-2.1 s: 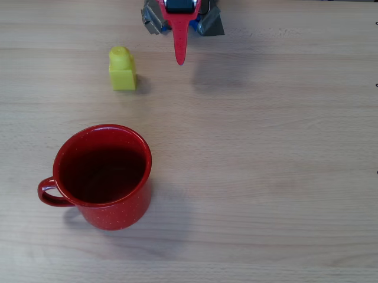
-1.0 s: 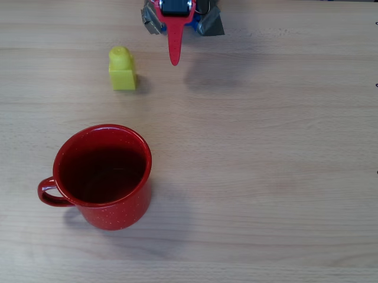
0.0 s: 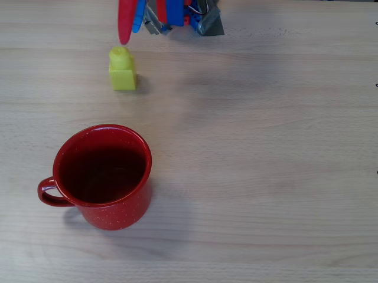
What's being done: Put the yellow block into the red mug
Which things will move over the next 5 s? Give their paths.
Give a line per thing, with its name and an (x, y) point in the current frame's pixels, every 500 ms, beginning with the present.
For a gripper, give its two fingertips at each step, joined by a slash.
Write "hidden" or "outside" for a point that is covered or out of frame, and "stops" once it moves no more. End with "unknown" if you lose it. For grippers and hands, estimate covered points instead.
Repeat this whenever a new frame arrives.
yellow block: (123, 69) (123, 69) (123, 69) (123, 69) (123, 69) (123, 66) (124, 57) (125, 48) (126, 38) (119, 60) (111, 99)
red and blue gripper: (123, 44)/(135, 32) (113, 53)/(124, 28) (106, 67)/(118, 37) (112, 80)/(121, 48) (114, 89)/(124, 56) (117, 87)/(125, 60) (120, 75)/(127, 56) (119, 66)/(130, 44) (119, 58)/(134, 32) (109, 82)/(127, 53) (99, 120)/(121, 91)

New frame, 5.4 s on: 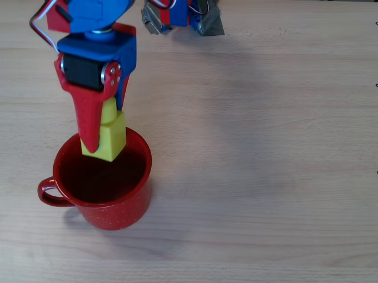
yellow block: (105, 130) (103, 146) (118, 177) (102, 186) (96, 189) stops
red and blue gripper: (92, 152)/(115, 122) (90, 167)/(113, 137) (74, 186)/(109, 149) (94, 166)/(108, 153) (99, 149)/(105, 146) (106, 71)/(112, 73) (146, 16)/(149, 21) (170, 35)/(171, 37) (179, 58)/(180, 59) (183, 67)/(183, 67) (182, 65)/(182, 66)

